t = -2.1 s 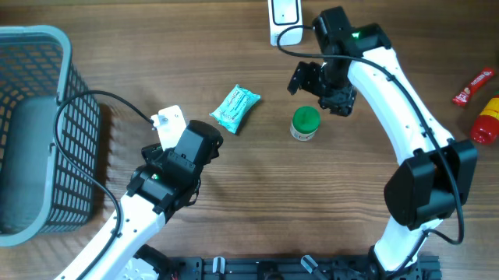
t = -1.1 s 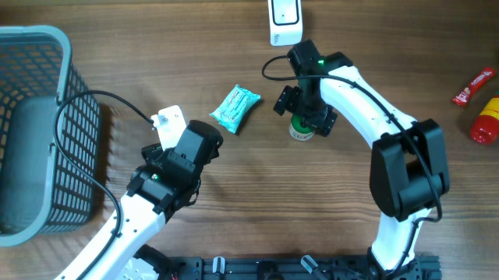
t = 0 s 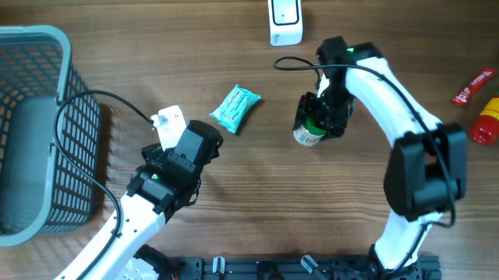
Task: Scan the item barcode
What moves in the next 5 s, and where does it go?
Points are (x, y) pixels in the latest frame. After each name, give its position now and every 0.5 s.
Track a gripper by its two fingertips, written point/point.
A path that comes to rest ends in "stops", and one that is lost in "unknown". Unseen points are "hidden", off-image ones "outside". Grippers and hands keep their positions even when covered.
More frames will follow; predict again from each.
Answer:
white jar with green lid: (310, 131) (304, 152) (296, 137) (296, 66) hidden hidden hidden (497, 138) (494, 138) stops
red bottle with yellow label: (488, 120) (488, 120) (488, 120) (488, 120) hidden hidden hidden (486, 118) (482, 114) stops
robot's right gripper: (295, 130)/(318, 138) (286, 153)/(308, 162) (280, 138)/(300, 146) (283, 61)/(302, 63) outside outside outside (496, 129)/outside outside (327, 29)/(353, 50) (228, 98)/(247, 104)

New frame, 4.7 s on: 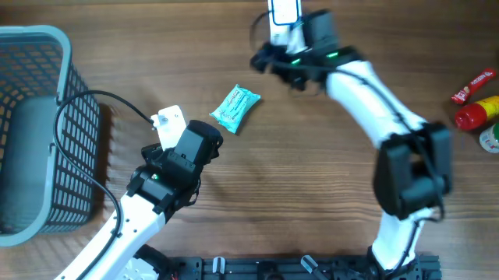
teal packet: (235, 108) (228, 110) (226, 110) (260, 114) (279, 115) (281, 111) (286, 109) (284, 111) (293, 109) (315, 48) (288, 4)
robot's right gripper: (247, 66)/(275, 78) (232, 99)/(250, 105) (232, 108)/(233, 108) (289, 115)/(290, 116) (290, 121)/(290, 122) (284, 108)/(285, 109) (295, 113)/(295, 114) (293, 115)/(293, 117) (303, 110)/(304, 111) (325, 43)/(325, 44) outside

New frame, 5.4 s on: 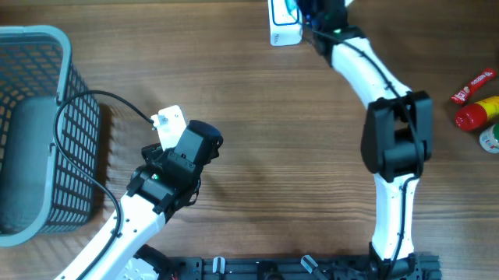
teal packet: (292, 4) (469, 50) (479, 84) stops
robot's left gripper: (159, 146)/(199, 133) (159, 146)/(199, 133) (159, 145)/(199, 133) (159, 146)/(199, 133) (159, 146)/(199, 133) (159, 145)/(199, 132) (159, 145)/(199, 133) (159, 146)/(199, 133) (165, 134)/(204, 120) (154, 99)/(196, 99) (124, 136)/(163, 134)
robot's right gripper: outside (492, 54)/(492, 55) (488, 36)/outside (480, 59)/outside (426, 141)/(486, 146) (360, 144)/(410, 126) (367, 139)/(408, 136) (364, 142)/(404, 143) stops

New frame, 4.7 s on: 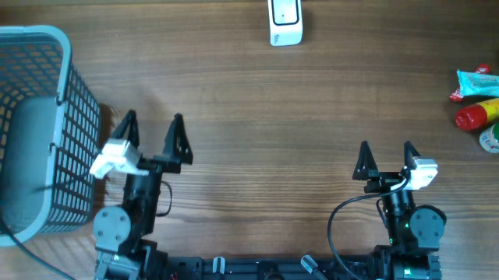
robot's left gripper: (133, 111)/(176, 114) (122, 147)/(159, 140) (127, 152)/(164, 145) stops
robot's right gripper: (365, 142)/(404, 143) (365, 142)/(404, 143) (365, 142)/(404, 143) (365, 142)/(404, 143) (365, 142)/(404, 143) (367, 142)/(408, 143) (365, 143)/(409, 142) (365, 143)/(409, 142) (361, 144)/(405, 141) (353, 146)/(397, 140) (354, 146)/(397, 140)

